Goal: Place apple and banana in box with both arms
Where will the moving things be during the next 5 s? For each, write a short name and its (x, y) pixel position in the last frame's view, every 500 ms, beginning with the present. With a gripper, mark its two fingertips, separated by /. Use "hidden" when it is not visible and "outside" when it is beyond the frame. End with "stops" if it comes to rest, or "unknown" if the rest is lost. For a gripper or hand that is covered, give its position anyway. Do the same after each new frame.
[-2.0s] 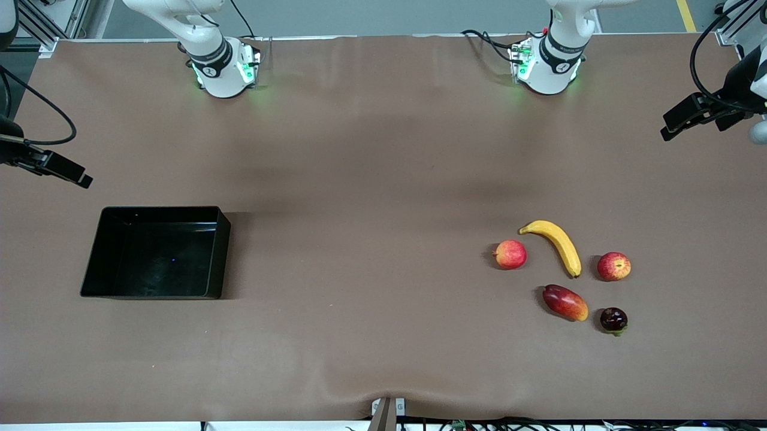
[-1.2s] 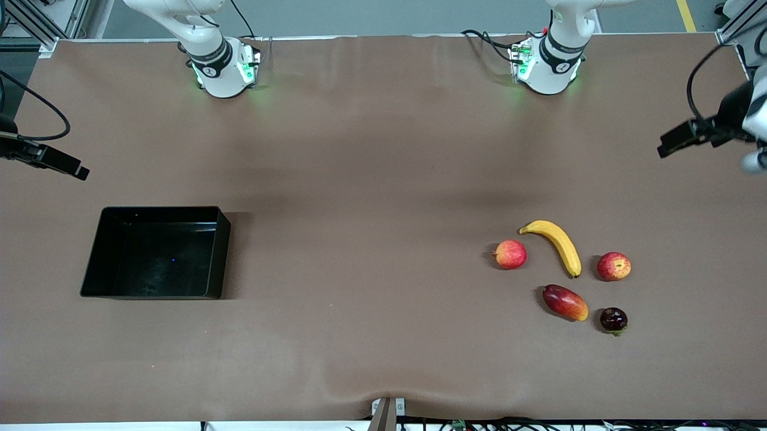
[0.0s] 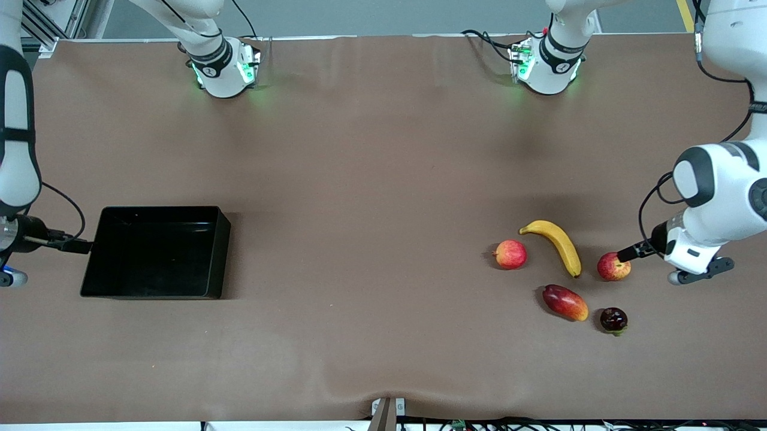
black box: (157, 251) (155, 251) (154, 251) (155, 248) (190, 245) (276, 238) (344, 238) (376, 231) stops
red apple: (614, 266) (615, 267) (616, 268) (620, 265) (625, 245) (585, 221) (533, 211) (481, 210) (437, 219) hidden hidden
robot's left gripper: (622, 259)/(652, 248) (605, 266)/(634, 256) (597, 270)/(623, 262) (607, 268)/(631, 262) (610, 246)/(637, 241) (569, 225)/(597, 216) (516, 213)/(543, 202) (462, 213)/(486, 199) (427, 222)/(449, 207) (398, 226)/(419, 211) (397, 233)/(418, 220)
robot's right gripper: (63, 236)/(95, 247) (73, 249)/(103, 252) (90, 250)/(110, 250) (95, 248)/(97, 248) (135, 254)/(136, 253) (216, 245)/(218, 245) (284, 234)/(286, 234) (310, 226)/(325, 226) (279, 231)/(312, 233) (183, 250)/(216, 249) (95, 215)/(131, 215)

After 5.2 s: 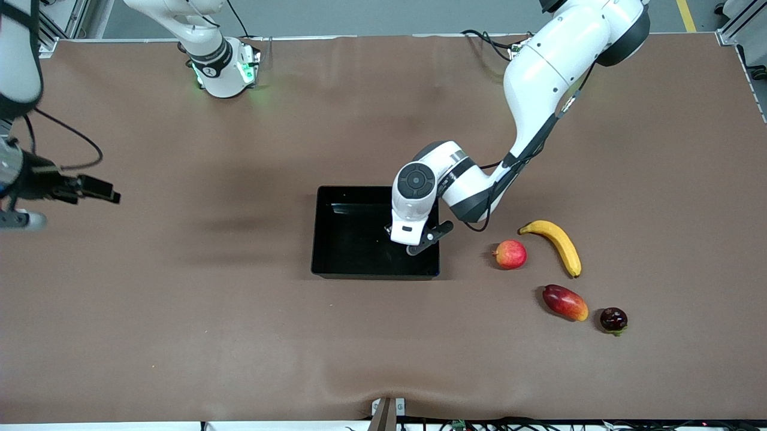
yellow banana: (556, 243) (556, 243) (556, 243) (556, 243) (556, 243) (556, 243) (551, 241) (516, 232) (438, 226) (386, 225) (364, 225)
robot's left gripper: (397, 233)/(417, 220) (393, 247)/(420, 228) (476, 256)/(508, 233) (561, 258)/(591, 236) (554, 256)/(579, 236) (550, 245)/(565, 233) (551, 241)/(562, 233) (519, 232)/(531, 223) (429, 226)/(440, 216) (379, 222)/(391, 214) (360, 223)/(372, 217)
robot's right gripper: (79, 200)/(118, 200) (70, 174)/(115, 171) (44, 153)/(89, 156) (38, 150)/(83, 153) (34, 149)/(81, 151) (32, 149)/(81, 152) (35, 150)/(83, 153) (29, 149)/(78, 152) (30, 145)/(79, 149) (34, 139)/(82, 143) (31, 138)/(79, 143)

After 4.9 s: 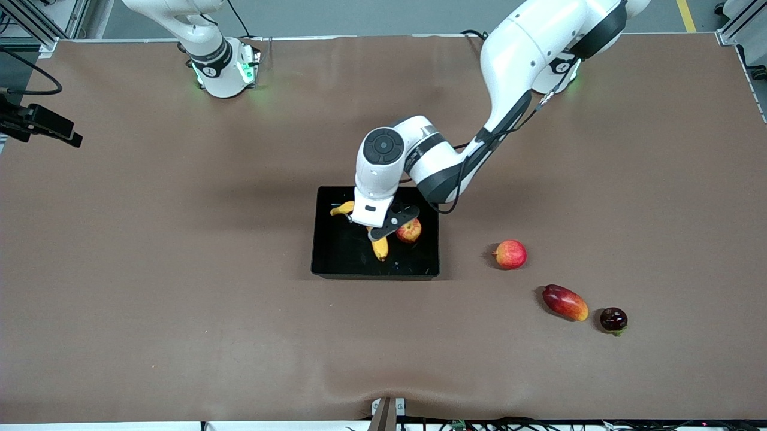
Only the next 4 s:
robot's left gripper: (362, 224)/(374, 217) (358, 225)/(371, 221) (358, 227)/(373, 222) (368, 247)/(399, 233) (503, 247)/(541, 228) (615, 229)/(663, 215) (658, 188)/(711, 179) (660, 158)/(710, 151) (640, 154)/(689, 147)
robot's right gripper: (31, 138)/(79, 142) (38, 145)/(85, 149) (39, 148)/(86, 152) (13, 144)/(61, 151) (13, 136)/(61, 143) (31, 165)/(78, 171) (34, 162)/(81, 167) (40, 148)/(87, 152) (42, 146)/(88, 150)

